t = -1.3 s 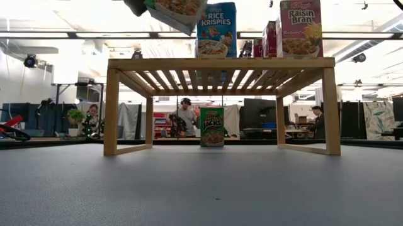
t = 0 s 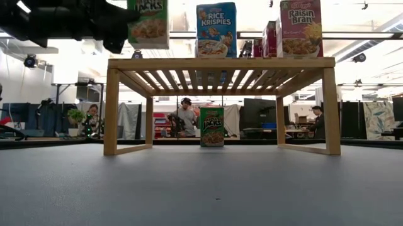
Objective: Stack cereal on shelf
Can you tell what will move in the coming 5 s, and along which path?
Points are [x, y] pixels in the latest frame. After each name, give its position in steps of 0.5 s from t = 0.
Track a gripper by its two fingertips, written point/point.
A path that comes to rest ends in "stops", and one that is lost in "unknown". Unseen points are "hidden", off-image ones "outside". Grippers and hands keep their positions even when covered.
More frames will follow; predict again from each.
green Apple Jacks cereal box: [149, 16] [155, 30] [162, 45] [168, 59] stops
robot's left gripper: [144, 26]/[139, 17] [151, 31]/[147, 23] [161, 49]/[159, 43] [164, 67]/[162, 62] [165, 69]/[162, 63] [165, 69]/[161, 61] [154, 65]/[149, 56] [142, 63]/[142, 57] [153, 58]/[154, 53] [166, 76]/[165, 70] [175, 86]/[172, 80]

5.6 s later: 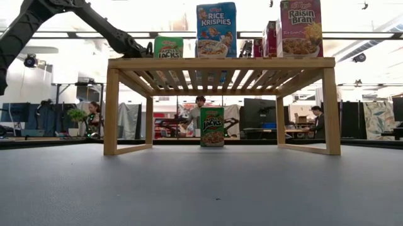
robot's left gripper: [174, 84]/[171, 78] [174, 66]/[171, 60] [175, 63]/[173, 57] [177, 53]/[176, 44] [178, 62]/[178, 53] [177, 76]/[178, 67] [179, 85]/[179, 74] [182, 90]/[182, 80] [182, 85]/[183, 75] stops
robot's right gripper: outside outside [247, 28]/[250, 31] [243, 34]/[247, 39] [241, 47]/[245, 53] [255, 67]/[259, 72] [254, 77]/[257, 82] [253, 90]/[255, 96] [249, 106]/[251, 110] [248, 117]/[248, 120] [237, 121]/[236, 124]

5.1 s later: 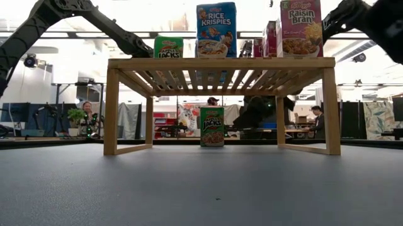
green Apple Jacks cereal box: [212, 127] [212, 127] [212, 127] [212, 127] [213, 125] [215, 122] [217, 119] [219, 92] hidden hidden [183, 10]
robot's left gripper: [181, 85]/[181, 74] [180, 85]/[181, 74] [179, 86]/[180, 75] [179, 87]/[180, 76] [179, 87]/[180, 76] [179, 87]/[180, 76] [178, 87]/[179, 76] [176, 81]/[177, 70] [175, 58]/[175, 48] [171, 16]/[169, 5] [173, 6]/outside
robot's right gripper: [233, 121]/[233, 124] [226, 122]/[224, 125] [224, 122]/[222, 126] [223, 121]/[220, 127] [219, 125]/[217, 129] [217, 126]/[217, 129] [220, 119]/[220, 122] [230, 105]/[231, 107] [225, 49]/[226, 52] [201, 14]/[201, 20] [189, 6]/[189, 13]

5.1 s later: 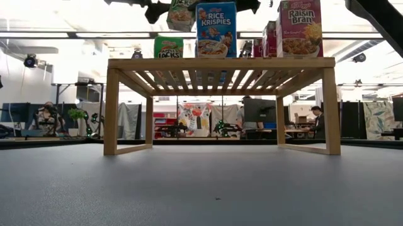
green Apple Jacks cereal box: [183, 10] [182, 9] [176, 7] [153, 0] [148, 6] [152, 24] [159, 41] [161, 43] stops
robot's left gripper: [174, 5]/outside [179, 12]/outside [177, 4]/outside outside outside [146, 25]/[142, 17] [154, 38]/[150, 31] [157, 43]/[151, 33] [146, 38]/[138, 24] [89, 14]/outside outside
robot's right gripper: [189, 7]/[189, 14] [189, 7]/[189, 14] [189, 3]/[189, 15] outside/[215, 2] outside outside outside outside outside stops

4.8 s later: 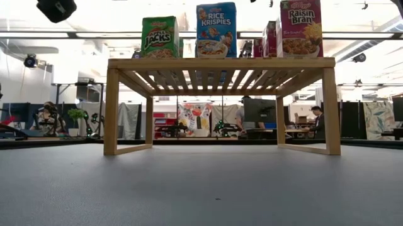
green Apple Jacks cereal box: hidden hidden hidden hidden hidden [55, 6] [111, 12] [142, 20] [146, 25] [151, 27] [154, 28]
robot's left gripper: outside outside outside outside outside outside outside [140, 6]/outside [147, 14]/[140, 3] [153, 14]/outside outside

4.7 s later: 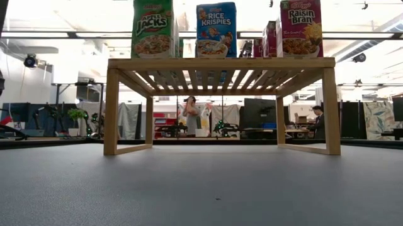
robot's left gripper: [152, 8]/outside outside outside [111, 16]/[111, 16] [101, 40]/[101, 40] [104, 59]/[104, 59] [107, 71]/[107, 71] stops
robot's right gripper: outside outside outside [290, 28]/[290, 28] [317, 49]/[317, 49] [322, 81]/[322, 81] [323, 93]/[323, 93] stops

